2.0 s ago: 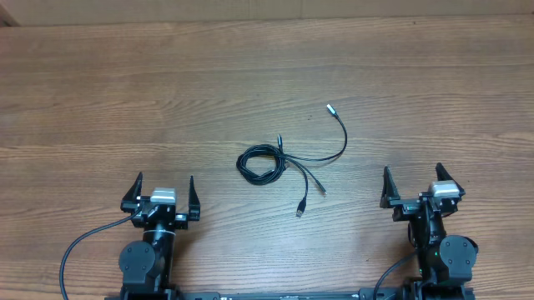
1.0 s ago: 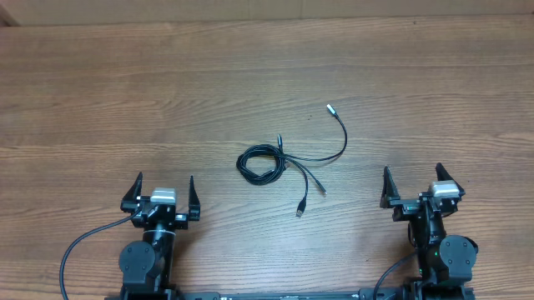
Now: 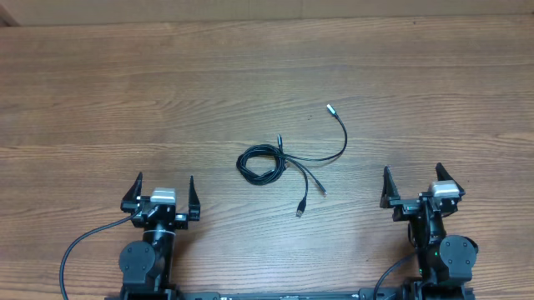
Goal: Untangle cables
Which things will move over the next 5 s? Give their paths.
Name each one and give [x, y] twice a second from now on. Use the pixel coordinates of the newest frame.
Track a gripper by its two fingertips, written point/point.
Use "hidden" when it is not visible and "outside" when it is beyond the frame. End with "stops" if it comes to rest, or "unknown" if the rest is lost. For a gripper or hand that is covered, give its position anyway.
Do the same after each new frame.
robot's left gripper: [144, 175]/[190, 178] [144, 175]/[190, 178] [144, 175]/[190, 178] [140, 165]/[189, 170] [168, 167]/[212, 180] [168, 157]/[212, 167] [190, 156]/[227, 161] [200, 167]/[233, 163] [213, 136]/[248, 147] [237, 125]/[270, 150] [244, 140]/[266, 161]

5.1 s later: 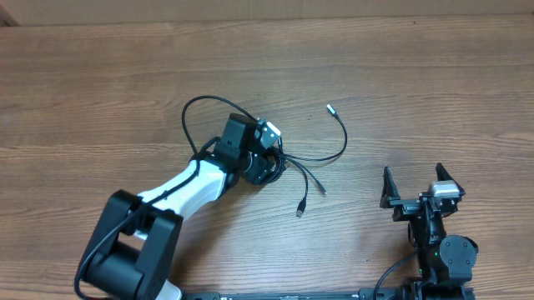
black cable bundle: [280, 162] [285, 156] [278, 150] [277, 152] [277, 152] [276, 152] [270, 153] [269, 152] [268, 153] [267, 153] [265, 146]
robot's left gripper: [245, 142]/[266, 162] [258, 152]/[258, 153] [246, 164]/[261, 163] [245, 166]/[271, 169] [245, 154]/[266, 160] [256, 161]/[257, 162] [238, 137]/[255, 149] [235, 167]/[272, 162] [236, 183]/[255, 157] [240, 188]/[247, 173] [235, 174]/[235, 173]

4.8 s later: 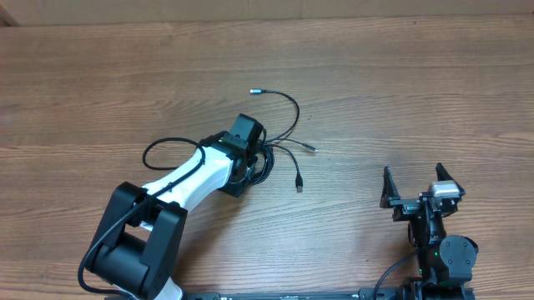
black cable bundle: [267, 153] [262, 136] [271, 149] [274, 155] [274, 155] [276, 155] [279, 155] [282, 155] [279, 159] stops
robot's left gripper: [240, 179]/[241, 177] [221, 138]/[222, 138] [237, 131]/[238, 131] [239, 134]/[240, 134] [239, 135]/[240, 135] [242, 134]/[243, 134] [247, 138]/[248, 138] [247, 139]/[248, 139] [247, 140]/[248, 140] [243, 146]/[244, 146] [240, 139]/[242, 139]
robot's right gripper: [389, 168]/[435, 165] [389, 168]/[435, 165] [389, 168]/[435, 165] [389, 168]/[435, 165] [389, 168]/[435, 165] [387, 169]/[433, 165] [371, 176]/[374, 180] [362, 183]/[365, 190] [373, 179]/[395, 198] [349, 155]/[369, 162] [286, 182]/[305, 174]

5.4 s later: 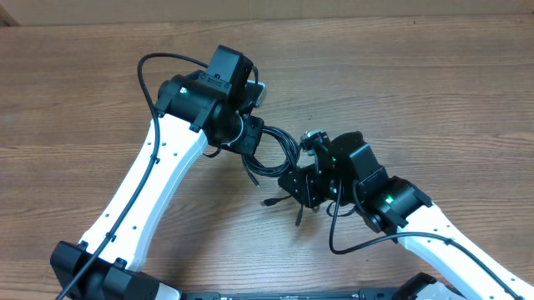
black cable bundle: [279, 162] [271, 154] [269, 149] [279, 151] [290, 151] [291, 142] [285, 146] [280, 155] [275, 164] [270, 171] [266, 176]
robot's left gripper: [249, 142]/[250, 142] [229, 130]/[230, 130] [239, 128]/[240, 128] [259, 137]/[259, 137] [275, 143]/[275, 143] [270, 131]/[270, 131] [259, 127]/[260, 127] [236, 120]/[246, 119] [212, 119]/[238, 115] [234, 125]/[257, 130] [241, 142]/[264, 149]
robot's right gripper: [281, 181]/[291, 177] [277, 188]/[277, 188] [263, 173]/[263, 173] [272, 155]/[272, 155] [292, 152]/[292, 152] [298, 159]/[298, 159] [299, 162]/[299, 162] [299, 166]/[299, 166] [293, 162]/[293, 162] [277, 163]/[277, 163] [278, 173]/[278, 173]

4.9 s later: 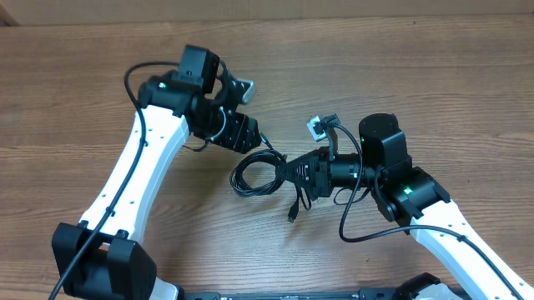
black cable bundle: [266, 176] [267, 176] [276, 166] [284, 156] [288, 150] [283, 153] [270, 158] [260, 164] [268, 162] [273, 152] [274, 147]
robot's left gripper: [237, 135]/[260, 141] [231, 144]/[264, 144] [212, 152]/[244, 128] [238, 166]/[266, 136] [264, 170]/[291, 143] [274, 159]/[274, 158] [247, 143]/[248, 143] [256, 152]/[257, 152] [261, 154]/[266, 155] [220, 136]/[245, 117] [247, 159]/[266, 138]
robot's right gripper: [278, 170]/[278, 170] [279, 167]/[279, 167] [297, 132]/[297, 132] [299, 127]/[299, 127] [298, 127]/[298, 127] [297, 133]/[297, 133] [300, 162]/[319, 169] [280, 157]/[300, 151] [275, 158]/[275, 158] [284, 141]/[284, 141] [284, 138]/[284, 138]

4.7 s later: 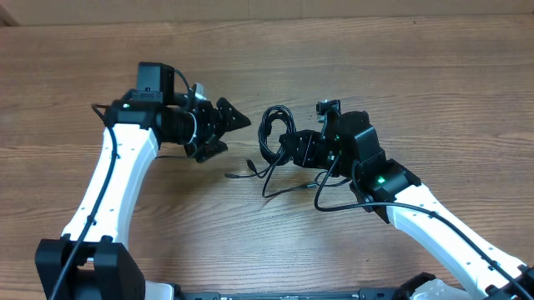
black cable bundle: [275, 148] [273, 147] [271, 147] [265, 149] [257, 153] [267, 161] [276, 169] [285, 171] [287, 169] [285, 160] [282, 160]
robot's left gripper: [230, 147]/[251, 123] [252, 157]/[267, 141] [255, 157]/[266, 145] [258, 149]/[259, 148] [240, 140]/[241, 140] [257, 149]/[258, 149] [268, 156]/[269, 156] [281, 156]/[281, 156] [295, 145]/[295, 145] [276, 144]/[276, 144] [274, 143]/[274, 143]
robot's right gripper: [284, 139]/[284, 139] [284, 139]/[284, 139] [281, 138]/[281, 138] [284, 148]/[284, 148] [288, 154]/[301, 157] [287, 144]/[295, 150] [287, 142]/[294, 150] [293, 142]/[296, 146] [299, 152]/[299, 152] [336, 143]/[336, 143] [338, 132]/[341, 137]

